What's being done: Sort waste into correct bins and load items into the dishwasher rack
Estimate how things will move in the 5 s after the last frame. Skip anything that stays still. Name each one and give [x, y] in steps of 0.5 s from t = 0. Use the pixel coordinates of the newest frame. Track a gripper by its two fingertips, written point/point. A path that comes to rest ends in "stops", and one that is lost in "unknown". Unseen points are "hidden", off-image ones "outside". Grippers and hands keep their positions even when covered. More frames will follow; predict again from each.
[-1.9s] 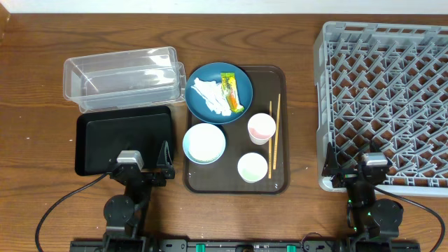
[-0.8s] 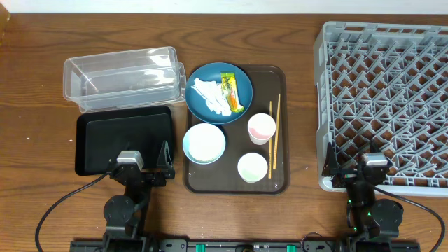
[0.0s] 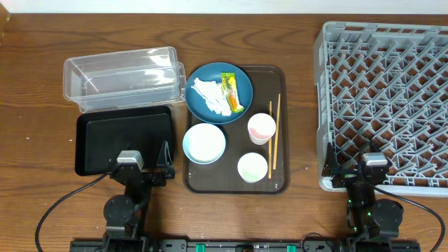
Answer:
yellow snack wrapper: [232, 92] [232, 92] [232, 92] [232, 92] [232, 92] [232, 92] [202, 67] [173, 41] [165, 51] [163, 67] [163, 67]
crumpled white napkin: [213, 96] [213, 96] [213, 96] [213, 96] [213, 96] [213, 96] [186, 70] [159, 44] [150, 64] [146, 89] hidden
robot's left gripper: [131, 144]/[165, 143] [135, 150]/[167, 148] [136, 143]/[171, 137] [142, 119]/[176, 114] [181, 83]/[211, 82] [206, 99]/[231, 101] [224, 106]/[225, 106] [177, 57]/[178, 57] [150, 74]/[156, 72] [138, 64]/[157, 59] [178, 100]/[196, 99]
robot's right gripper: [329, 144]/[368, 141] [329, 143]/[368, 141] [334, 136]/[374, 135] [331, 132]/[370, 132] [331, 132]/[369, 132] stops

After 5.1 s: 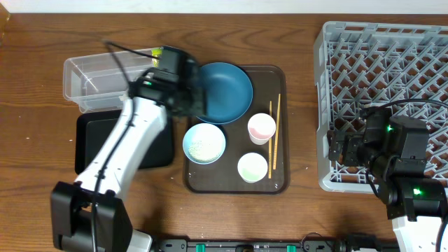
pale green cup: [253, 167] [253, 167] [251, 169] [244, 137] [255, 95] [279, 113] [283, 116] [286, 113] [304, 110] [374, 107] [441, 120]
robot's left gripper: [191, 105]/[210, 105] [227, 143]/[245, 149] [239, 165]/[240, 166] [232, 143]/[233, 143] [243, 99]/[243, 99] [264, 115]/[264, 115] [269, 118]/[269, 118] [268, 117]/[270, 115] [233, 135]/[249, 131] [185, 121]/[208, 120] [181, 121]/[204, 120]
robot's right gripper: [328, 133]/[366, 133] [328, 133]/[366, 133] [328, 133]/[366, 133] [339, 133]/[379, 139] [286, 132]/[299, 113] [286, 133]/[292, 108] [287, 131]/[291, 112] [287, 129]/[290, 114] [296, 123]/[308, 117] [381, 101]/[405, 106] outside

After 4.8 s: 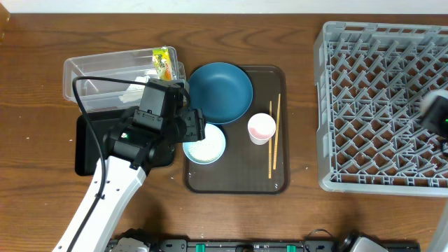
pale green cup: [437, 105] [447, 143] [439, 151] [436, 150] [436, 150] [436, 150] hidden [437, 149] stops
pale pink cup: [261, 129] [261, 129] [261, 129] [261, 129] [260, 129] [254, 123] [253, 101] [267, 105] [271, 108] [271, 105] [272, 101]
robot's left gripper: [181, 121]/[205, 120] [181, 121]/[204, 120] [180, 121]/[206, 119] [199, 107]/[224, 107] [236, 127]/[254, 130] [246, 135]/[246, 135] [238, 87]/[238, 87] [261, 107]/[261, 107] [263, 109]/[263, 109] [263, 109]/[263, 109] [264, 103]/[265, 103]
robot's right gripper: [436, 112]/outside outside [435, 122]/outside [386, 100]/[417, 120] [352, 100]/[386, 111] [354, 102]/[388, 113] [326, 102]/[351, 100] [278, 122]/[287, 101] [267, 125]/[273, 105] [272, 118]/[277, 99] [272, 118]/[276, 100]

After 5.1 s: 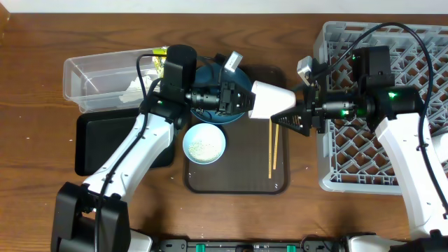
pale pink cup: [272, 101] [271, 100] [270, 99] [284, 97] [360, 87] hidden hidden hidden hidden hidden hidden
robot's left gripper: [264, 103]/[264, 103] [264, 102]/[264, 102] [264, 102]/[264, 102] [261, 105]/[266, 104] [212, 121]/[226, 117] [174, 122]/[192, 119] [172, 123]/[190, 121] [172, 123]/[190, 121] [172, 123]/[190, 121] [171, 124]/[190, 121] [186, 127]/[205, 126]
robot's right gripper: [272, 117]/[276, 99] [271, 116]/[276, 97] [271, 113]/[275, 94] [272, 113]/[276, 97] [328, 99]/[346, 99] outside outside outside outside outside [377, 85]/[408, 100]

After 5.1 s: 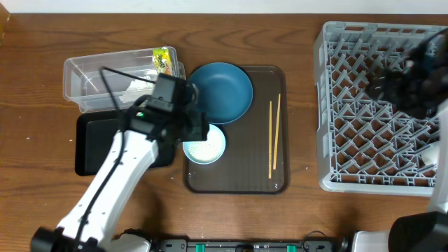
light blue bowl: [204, 143] [204, 143] [202, 144] [190, 141] [163, 130] [150, 125] [141, 119] [137, 121] [135, 120] [149, 124] [174, 131]
white rice: [204, 148] [204, 148] [203, 148] [190, 146] [161, 137] [145, 137] [141, 141] stops
robot's left gripper: [191, 128]/[210, 128] [222, 142]/[239, 145] [225, 149]/[226, 149] [221, 147]/[222, 147] [179, 121]/[180, 121] [156, 116]/[157, 115] [132, 107]/[132, 107] [127, 107]/[127, 106] [128, 110]/[127, 110] [127, 107]/[127, 106] [142, 110]/[142, 110]
robot's right gripper: [362, 91]/[393, 103] [330, 105]/[359, 113] stops

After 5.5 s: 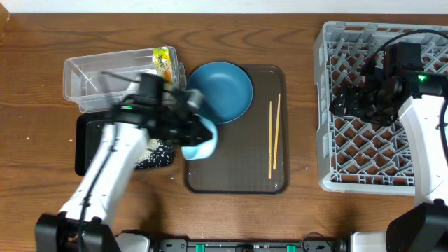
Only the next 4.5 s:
light blue bowl: [198, 138] [231, 145] [242, 151] [242, 148] [247, 143] [270, 115] hidden hidden hidden hidden
robot's left gripper: [214, 137]/[214, 137] [253, 151]/[255, 151] [228, 146]/[239, 148] [161, 139]/[176, 135] [156, 139]/[172, 135] stops
robot's right gripper: [331, 108]/[361, 115] [331, 108]/[362, 115] [326, 106]/[356, 111] [273, 119]/[296, 112] [256, 146]/[267, 142] [274, 132]/[274, 132] [404, 55]/[404, 55] outside outside outside

